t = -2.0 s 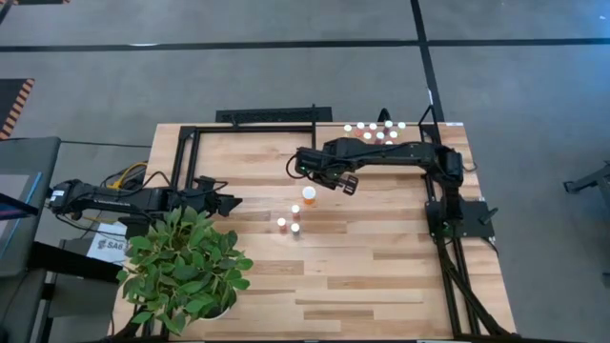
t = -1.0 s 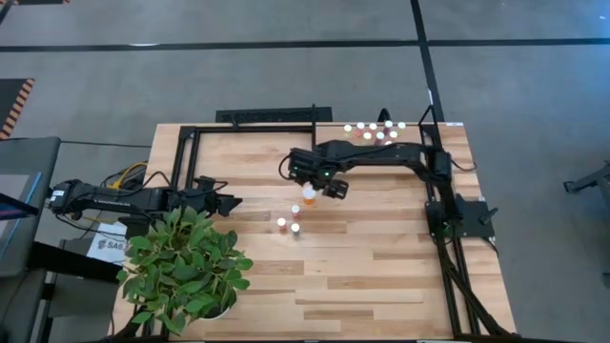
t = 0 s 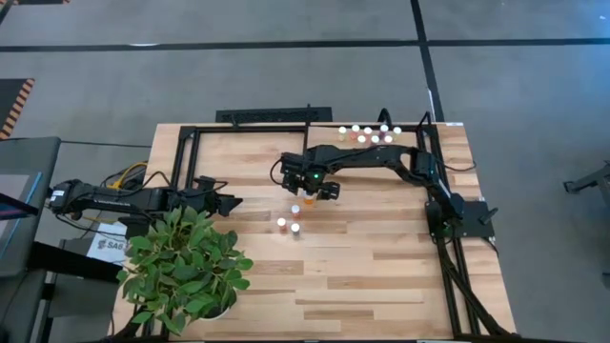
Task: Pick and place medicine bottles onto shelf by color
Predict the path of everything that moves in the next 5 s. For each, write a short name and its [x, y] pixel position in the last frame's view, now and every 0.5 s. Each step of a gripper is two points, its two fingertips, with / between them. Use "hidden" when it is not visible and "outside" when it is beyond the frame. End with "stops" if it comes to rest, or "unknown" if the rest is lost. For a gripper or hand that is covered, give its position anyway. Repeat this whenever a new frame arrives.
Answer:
large orange pill bottle: [309, 195] [309, 195] [313, 193] [325, 182] [335, 162] [335, 153] [334, 145] stops
robot's right gripper: [295, 192]/[315, 197] [298, 191]/[314, 194] [305, 194]/[318, 196] [319, 180]/[331, 183] [329, 159]/[341, 164] [329, 150]/[341, 156] [327, 140]/[339, 146] [325, 140]/[337, 146] [324, 140]/[337, 146] stops

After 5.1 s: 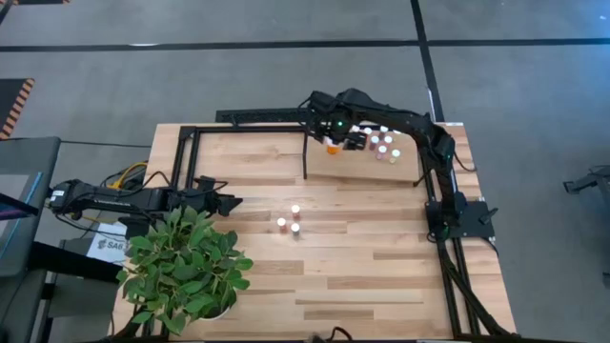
small pink bottle: [295, 212] [295, 212] [295, 212] [295, 212] [295, 212] [295, 212] [295, 212] [295, 212] [296, 212] [309, 196] [334, 173]
robot's right gripper: [322, 143]/[343, 149] [326, 155]/[348, 158] [303, 176]/[326, 182] [291, 196]/[313, 199] [291, 213]/[313, 211] [285, 215]/[306, 212] [285, 211]/[305, 208] [288, 210]/[301, 208] [292, 210]/[299, 210] [307, 198]/[315, 198] [333, 170]/[342, 170]

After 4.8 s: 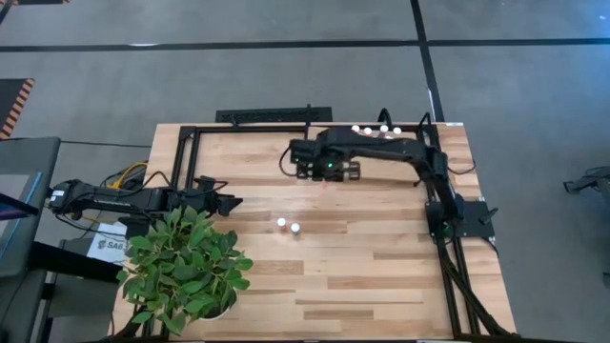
small pink bottle: [325, 181] [347, 162] [349, 147] [348, 148] [347, 148] [346, 147] [346, 147] [346, 147] [346, 147] [346, 147] hidden
robot's right gripper: [322, 179]/[330, 179] [345, 165]/[353, 165] [345, 146]/[353, 147] [341, 143]/[349, 145] [345, 147]/[352, 150] [343, 143]/[350, 146] [342, 142]/[353, 147] [342, 139]/[356, 144] [346, 133]/[361, 135] [337, 144]/[353, 146] [323, 177]/[340, 181]

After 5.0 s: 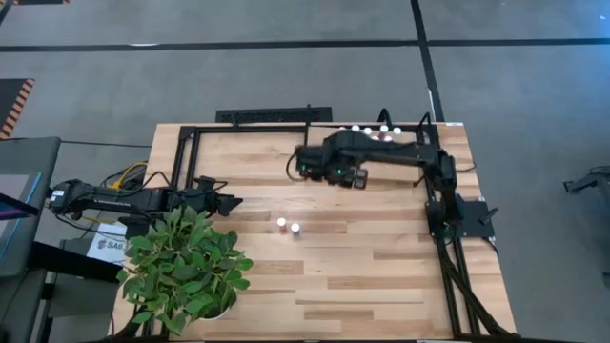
small dark gray bottle: [295, 232] [295, 232] [295, 232] hidden hidden hidden hidden hidden hidden [368, 180] [365, 167]
robot's right gripper: [323, 177]/[340, 181] [303, 215]/[320, 217] [291, 227]/[304, 218] [293, 234]/[302, 222] [292, 237]/[301, 225] [291, 233]/[301, 224] [295, 230]/[301, 225] [310, 214]/[317, 210] [336, 178]/[344, 177] [365, 180]/[373, 181] [363, 163]/[370, 164]

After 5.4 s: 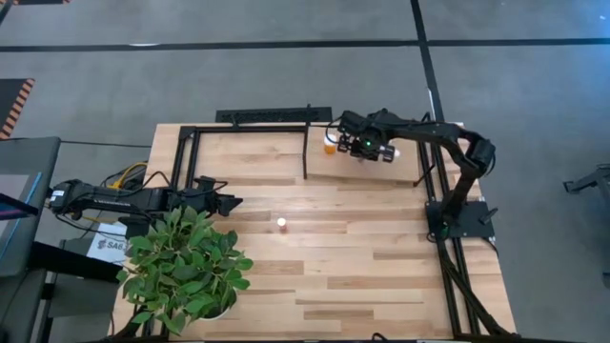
robot's right gripper: [357, 156]/[364, 158] [354, 152]/[361, 154] [351, 151]/[363, 154] [354, 147]/[369, 150] [334, 162]/[349, 162] [310, 189]/[325, 192] [284, 222]/[300, 219] [275, 229]/[288, 221] [274, 223]/[287, 214] [275, 223]/[287, 215] [274, 228]/[287, 221]

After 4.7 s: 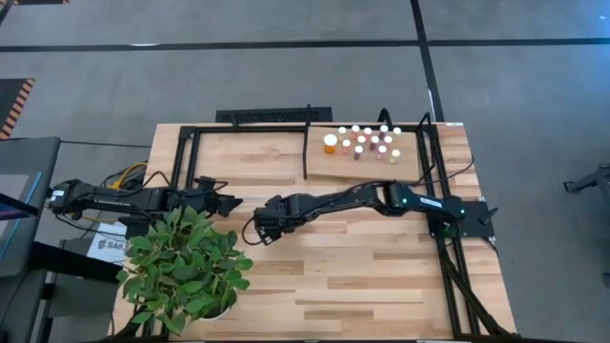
robot's right gripper: [275, 229]/[287, 221] [274, 226]/[288, 219] [279, 226]/[286, 223] [299, 204]/[306, 201] [328, 170]/[335, 168] [368, 167]/[375, 167] [365, 165]/[371, 166] [365, 166]/[371, 167] [363, 167]/[372, 168] [363, 164]/[377, 166] [359, 157]/[373, 158]

